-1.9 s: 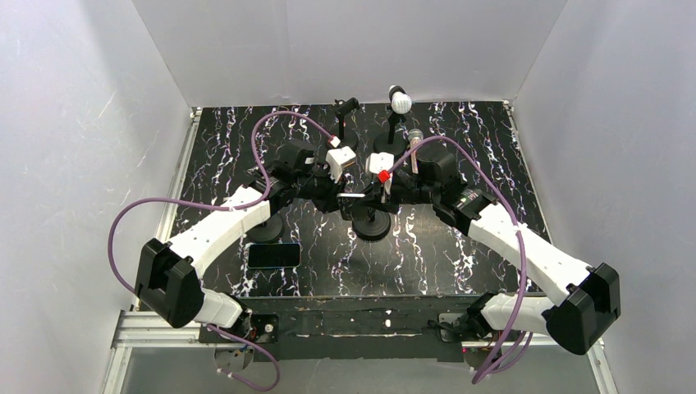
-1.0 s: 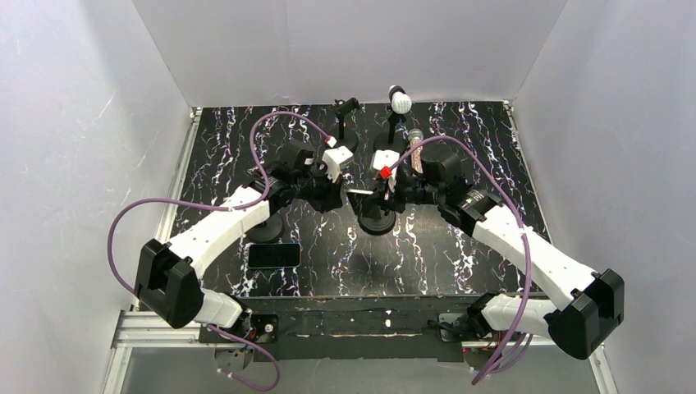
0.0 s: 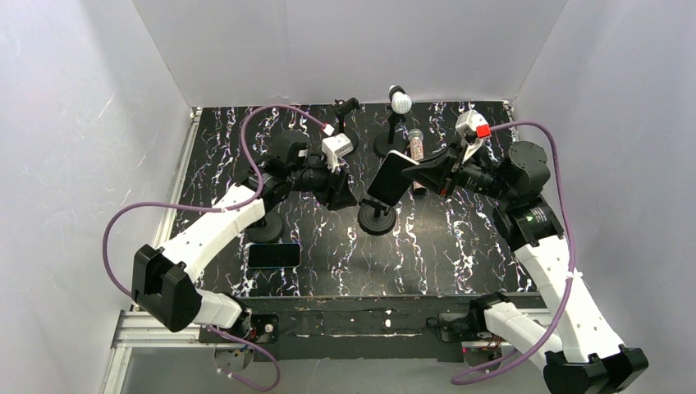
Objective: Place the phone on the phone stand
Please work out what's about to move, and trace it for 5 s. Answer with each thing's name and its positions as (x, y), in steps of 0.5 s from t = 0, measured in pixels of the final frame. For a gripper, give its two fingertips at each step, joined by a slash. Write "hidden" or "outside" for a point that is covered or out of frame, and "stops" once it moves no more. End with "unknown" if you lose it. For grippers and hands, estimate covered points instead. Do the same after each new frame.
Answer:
black phone with white edge: (390, 178) (389, 181) (389, 184) (388, 187) (386, 189) (383, 191) (380, 193) (376, 196) (370, 203) (360, 211) (365, 206)
robot's left gripper: (349, 192)/(357, 201) (357, 200)/(363, 208) stops
robot's right gripper: (403, 168)/(404, 166) (406, 165)/(407, 163) (406, 167)/(407, 166) (401, 172)/(403, 170) (384, 187)/(384, 184) (381, 188)/(381, 185) (388, 181)/(388, 179) (384, 186)/(384, 183) (378, 189)/(377, 187) (364, 200)/(363, 198) (367, 197)/(367, 194)

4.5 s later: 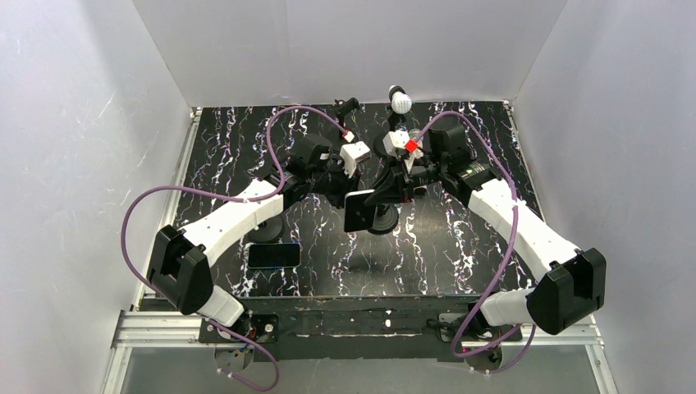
black phone with white edge: (360, 211) (365, 206) (370, 202) (377, 196) (393, 184) (408, 173) (411, 170) (405, 176) (392, 190) (391, 194) (381, 207)
black phone stand with round base: (377, 210) (377, 210) (378, 210) (381, 208) (381, 208) (382, 208) (382, 208) (390, 223) (388, 223) (368, 218) (370, 217)
robot's left gripper: (360, 199)/(362, 201) (360, 199)/(362, 201) (361, 199)/(361, 200) (360, 199)/(360, 199) (356, 188)/(367, 199) (371, 193)/(382, 204) (368, 196)/(373, 202) (369, 196)/(369, 196) (366, 193)/(366, 194) (350, 189)/(350, 189) (347, 196)/(355, 200)
robot's right gripper: (364, 200)/(363, 198) (366, 198)/(366, 196) (373, 194)/(373, 192) (378, 193)/(378, 190) (400, 183)/(400, 180) (425, 159)/(427, 157) (422, 160)/(424, 159) (415, 167)/(416, 165) (400, 182)/(401, 179) (400, 185)/(400, 182) (386, 199)/(385, 197)

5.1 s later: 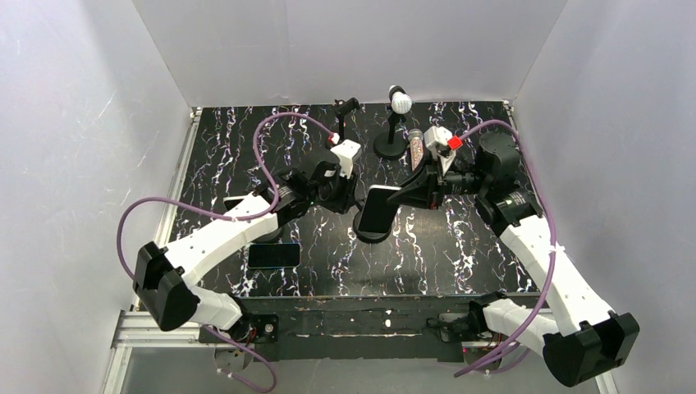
black phone with white edge: (380, 209) (376, 213) (378, 208) (376, 207) (364, 214) (355, 212) (349, 205) stops
robot's right gripper: (387, 197)/(387, 195) (385, 201)/(385, 199) (388, 194)/(388, 192) (387, 194)/(387, 191) (373, 200)/(373, 197) (350, 202)/(350, 200) (350, 197)/(350, 194) (376, 172)/(376, 169) (359, 187)/(358, 184) (350, 193)/(350, 191) (351, 200)/(351, 198)

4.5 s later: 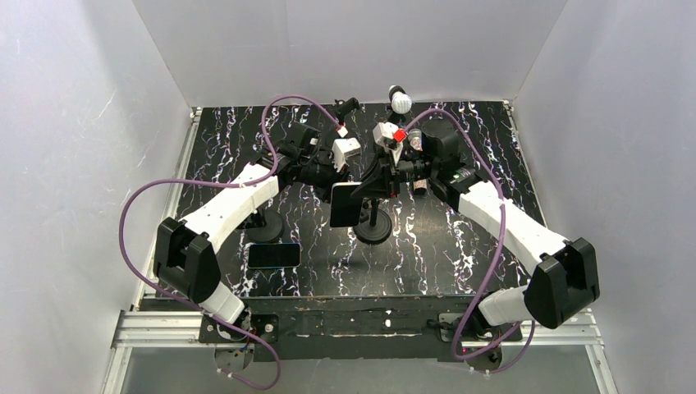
black phone with white edge: (346, 205) (348, 206) (350, 208) (357, 204) (361, 202) (360, 200) (357, 198) (354, 196) (356, 198) (364, 196) (373, 190)
robot's left gripper: (350, 198)/(351, 201) (350, 198)/(351, 201) (350, 198)/(352, 200) (352, 195)/(354, 197) (353, 192)/(355, 194) (351, 189)/(353, 191) (350, 188)/(351, 189) (346, 185)/(347, 187) (343, 188)/(345, 189) (328, 174)/(347, 192) (334, 165)/(344, 193)
robot's right gripper: (351, 193)/(350, 191) (351, 198)/(350, 196) (355, 199)/(355, 196) (362, 197)/(362, 194) (368, 195)/(369, 193) (371, 195)/(372, 192) (371, 194)/(372, 191) (370, 191)/(371, 189) (363, 194)/(364, 191) (371, 198)/(371, 195) (389, 189)/(390, 186)

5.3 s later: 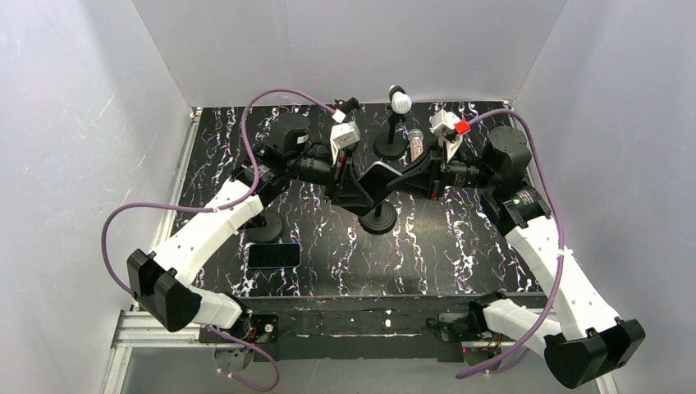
black phone with white edge: (373, 187) (371, 180) (370, 178) (380, 180) (405, 175) (406, 178) (403, 183) (402, 185) (401, 187) (395, 193) (378, 209)
robot's left gripper: (374, 196)/(374, 201) (376, 194)/(376, 195) (378, 186)/(378, 186) (366, 170)/(373, 191) (339, 161)/(348, 171) (350, 190)/(355, 196) (351, 185)/(356, 192) (355, 185)/(355, 185) (357, 193)/(358, 193) (350, 198)/(351, 199) (350, 204)/(350, 205)
robot's right gripper: (387, 183)/(388, 180) (385, 175)/(390, 155) (382, 160)/(382, 152) (383, 162)/(383, 161) (420, 156)/(421, 155) (419, 161)/(420, 160) (417, 162)/(418, 161) (415, 164)/(415, 163) (414, 165)/(415, 164) (400, 174)/(400, 173) (379, 196)/(379, 194)

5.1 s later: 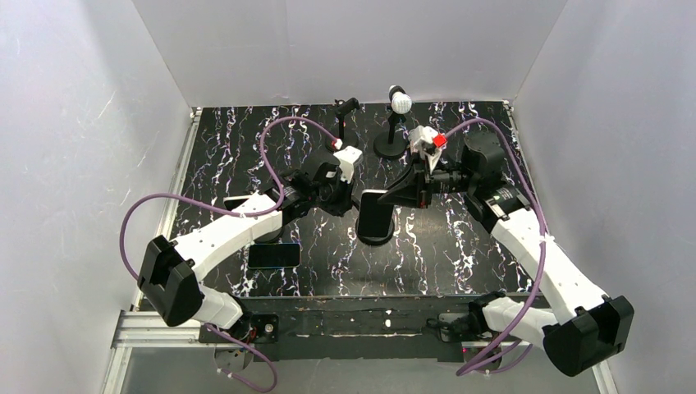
black phone with white edge: (375, 214) (358, 226) (350, 225) (352, 221) (354, 220) (357, 220) (359, 217) (359, 214) (359, 208) (355, 201) (352, 199)
black phone stand with round base: (374, 220) (374, 220) (374, 221) (375, 221) (376, 223) (377, 222) (375, 220) (372, 215) (367, 211) (362, 208) (361, 206)
robot's left gripper: (350, 205)/(351, 205) (351, 206)/(352, 206) (351, 206)/(352, 207) (352, 206)/(353, 206) (352, 206)/(353, 206) (352, 206)/(353, 206) (353, 206)/(353, 206) (349, 203)/(349, 204) (345, 201)/(346, 201) (339, 196)/(340, 197) (338, 195)/(339, 195)
robot's right gripper: (378, 198)/(377, 196) (361, 221)/(360, 218) (354, 217)/(353, 214) (356, 213)/(355, 210) (356, 211)/(355, 208) (362, 213)/(361, 210) (368, 211)/(367, 208) (366, 201)/(366, 198) (365, 195)/(366, 192) (362, 189)/(363, 187) (363, 189)/(364, 186)

